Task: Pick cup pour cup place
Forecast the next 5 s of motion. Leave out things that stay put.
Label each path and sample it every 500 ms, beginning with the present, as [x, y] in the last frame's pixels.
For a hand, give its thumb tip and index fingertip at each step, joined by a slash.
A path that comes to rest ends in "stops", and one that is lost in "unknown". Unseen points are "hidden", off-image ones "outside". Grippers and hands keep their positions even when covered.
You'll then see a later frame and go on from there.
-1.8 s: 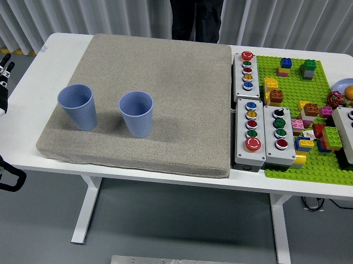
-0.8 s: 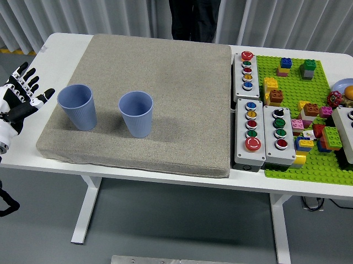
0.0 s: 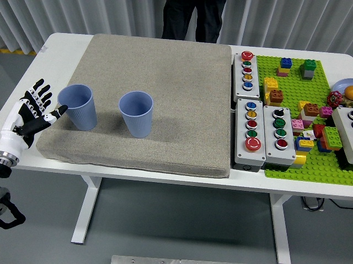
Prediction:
left robot hand: [67, 107]/[43, 80] [75, 113]/[53, 86] [74, 113]/[55, 91] [78, 115]/[58, 93] [84, 113]/[63, 93] [89, 111]/[67, 93] [94, 113]/[72, 96] [96, 113]/[74, 96] [96, 110]/[74, 94] [96, 108]/[75, 93] [98, 107]/[78, 93]

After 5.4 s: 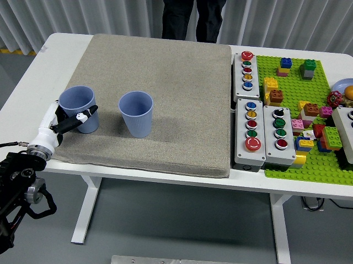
blue ribbed cup: [79, 109] [78, 107] [82, 82] [95, 71] [99, 71] [104, 74] [108, 77] [108, 79] [108, 79] [109, 78] [110, 76]
left robot hand: [97, 106]/[79, 94] [95, 103]/[77, 91] [102, 87]/[80, 65] [114, 86]/[92, 53] [118, 90]/[105, 53] [121, 94]/[113, 56] [123, 97]/[116, 58] [123, 98]/[118, 60] [121, 98]/[119, 61] [120, 97]/[120, 60] [119, 95]/[121, 59]

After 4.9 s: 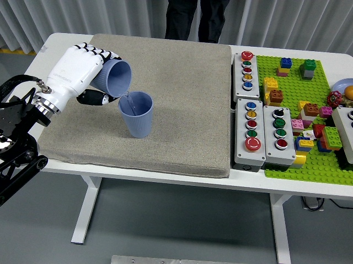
blue ribbed cup: [110, 76] [110, 75] [110, 74] [110, 73] [106, 69] [90, 62] [76, 68] [74, 80] [80, 91] [83, 98] [82, 102]
left robot hand: [120, 96]/[121, 59] [119, 94]/[122, 57] [118, 94]/[121, 56] [118, 91]/[121, 54] [118, 88]/[116, 50] [109, 75]/[92, 43] [98, 73]/[70, 53] [95, 80]/[68, 67] [101, 88]/[75, 76] [103, 93]/[78, 82] [102, 97]/[77, 87]
human hand on the left: outside outside outside outside outside outside outside [71, 31]/[65, 34] [32, 15]/[27, 18] [16, 11]/[14, 16] [32, 24]/[33, 32]
human hand on the right: outside outside outside outside outside outside outside outside [83, 8]/[85, 13] [91, 9]/[93, 14] [104, 11]/[107, 16]

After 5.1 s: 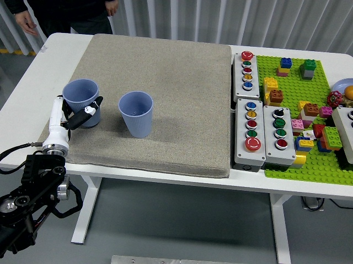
blue ribbed cup: [82, 102] [82, 106] [82, 107] [81, 107] [81, 109] [82, 111] [79, 112] [77, 114] [74, 115] stops
left robot hand: [101, 97]/[77, 87] [101, 103]/[76, 93] [101, 103]/[76, 93] [101, 102]/[76, 90] [101, 102]/[78, 84] [101, 103]/[79, 84] [100, 106]/[76, 85] [96, 107]/[71, 86] [92, 110]/[67, 88] [91, 113]/[65, 91] [89, 117]/[62, 93]
human hand on the left: [35, 26]/[37, 35] [40, 2]/[40, 7] outside outside outside outside outside [89, 28]/[83, 26] [93, 31]/[88, 30] [92, 33]/[87, 32] [92, 33]/[87, 32]
human hand on the right: [107, 12]/[109, 16] [147, 32]/[149, 38] [146, 30]/[147, 36] [143, 24]/[144, 29] [133, 19]/[135, 25] [128, 24]/[129, 31] [131, 32]/[130, 37] stops

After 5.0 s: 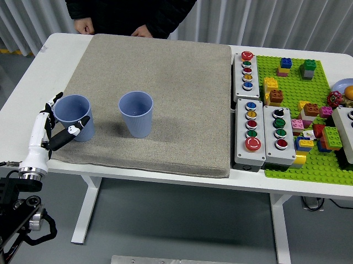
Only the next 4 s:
left robot hand: [89, 117]/[62, 93] [81, 111]/[52, 86] [35, 76]/[3, 58] outside outside outside outside outside outside

